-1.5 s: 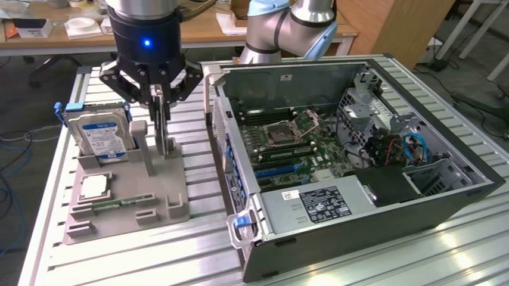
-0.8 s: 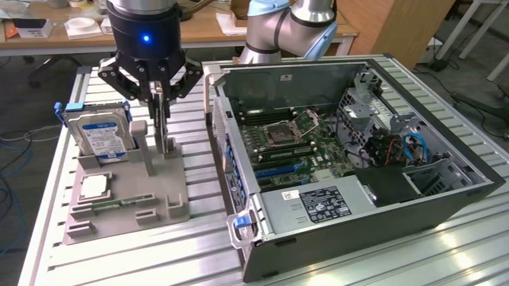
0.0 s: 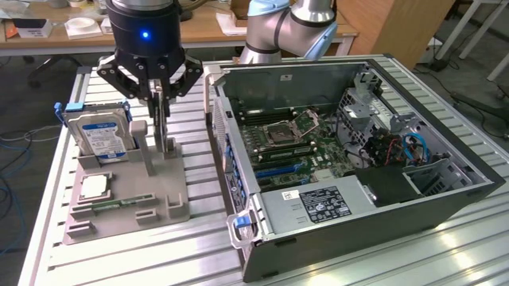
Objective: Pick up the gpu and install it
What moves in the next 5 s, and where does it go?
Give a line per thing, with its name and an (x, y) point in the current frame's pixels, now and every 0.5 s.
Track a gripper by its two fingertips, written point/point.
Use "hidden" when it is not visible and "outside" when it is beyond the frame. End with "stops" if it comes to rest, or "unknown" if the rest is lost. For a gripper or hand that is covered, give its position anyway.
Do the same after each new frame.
graphics card: (160, 117) (160, 115) (159, 112) (159, 110) (158, 108) (158, 106) (157, 103) (156, 100) (156, 97) (155, 94) (155, 92)
gripper: (166, 117)/(155, 117) (165, 115)/(154, 116) (165, 113)/(154, 114) (165, 111)/(153, 112) (164, 110)/(153, 110) (164, 108)/(153, 108) (164, 105)/(152, 106) (163, 103)/(152, 104) (163, 100)/(151, 101) (162, 97)/(150, 98) (162, 94)/(150, 95)

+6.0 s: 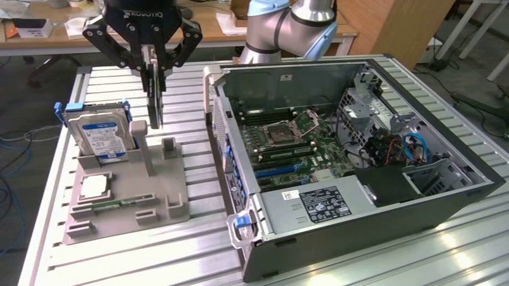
graphics card: (154, 88) (156, 89) (158, 89) (160, 89) (162, 90) (166, 90) (172, 89) (176, 89) (181, 88) (185, 88) (188, 87)
gripper: (161, 92)/(149, 92) (163, 91)/(150, 92) (165, 92)/(153, 92) (168, 93)/(155, 94) (169, 94)/(157, 95) (172, 94)/(160, 94) (177, 93)/(165, 94) (182, 93)/(170, 93) (186, 93)/(174, 93) (190, 92)/(178, 93) (193, 92)/(181, 92)

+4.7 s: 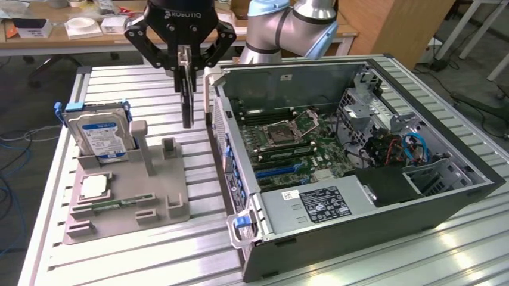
graphics card: (186, 87) (190, 87) (193, 87) (197, 87) (201, 86) (204, 86) (207, 86) (210, 86) (214, 86) (217, 86) (221, 86)
gripper: (191, 92)/(179, 93) (194, 92)/(182, 92) (197, 92)/(185, 92) (200, 91)/(189, 92) (203, 91)/(192, 91) (207, 91)/(195, 91) (209, 91)/(198, 91) (212, 90)/(201, 91) (215, 90)/(204, 90) (218, 90)/(207, 90) (221, 90)/(210, 90)

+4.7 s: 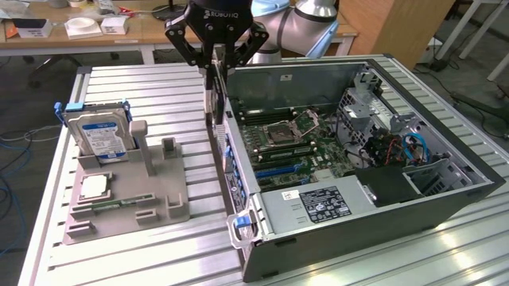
graphics card: (219, 86) (222, 85) (225, 85) (230, 85) (233, 85) (237, 85) (239, 86) (242, 86) (244, 87) (246, 87) (249, 87)
gripper: (219, 90)/(208, 90) (222, 89)/(211, 90) (226, 89)/(215, 89) (230, 89)/(219, 89) (233, 89)/(223, 89) (236, 88)/(226, 89) (239, 88)/(228, 89) (241, 88)/(231, 88) (243, 88)/(233, 88) (246, 88)/(235, 88) (248, 88)/(238, 88)

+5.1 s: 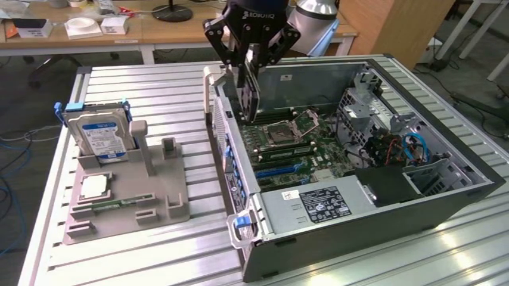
graphics card: (249, 87) (252, 86) (255, 86) (258, 86) (261, 85) (263, 85) (266, 85) (269, 85) (272, 85) (276, 85) (278, 85)
gripper: (249, 87)/(238, 88) (252, 87)/(241, 88) (255, 87)/(244, 87) (258, 87)/(248, 87) (261, 87)/(251, 87) (263, 87)/(253, 87) (265, 86)/(255, 87) (268, 86)/(258, 87) (271, 86)/(261, 86) (275, 86)/(265, 86) (277, 85)/(268, 86)

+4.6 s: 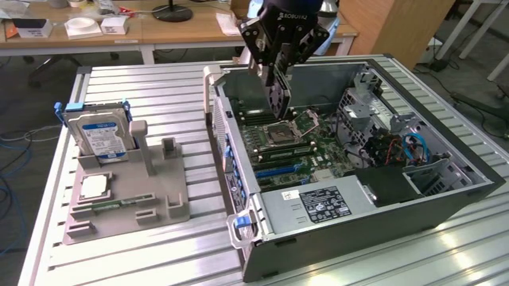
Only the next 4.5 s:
graphics card: (277, 85) (278, 85) (280, 84) (282, 84) (286, 84) (291, 84) (294, 84) (296, 84) (299, 84) (302, 84)
gripper: (276, 86)/(266, 86) (278, 85)/(268, 86) (279, 85)/(270, 86) (281, 86)/(271, 86) (285, 85)/(275, 86) (289, 85)/(280, 85) (292, 85)/(283, 85) (295, 85)/(285, 85) (297, 85)/(288, 85) (300, 84)/(290, 85)

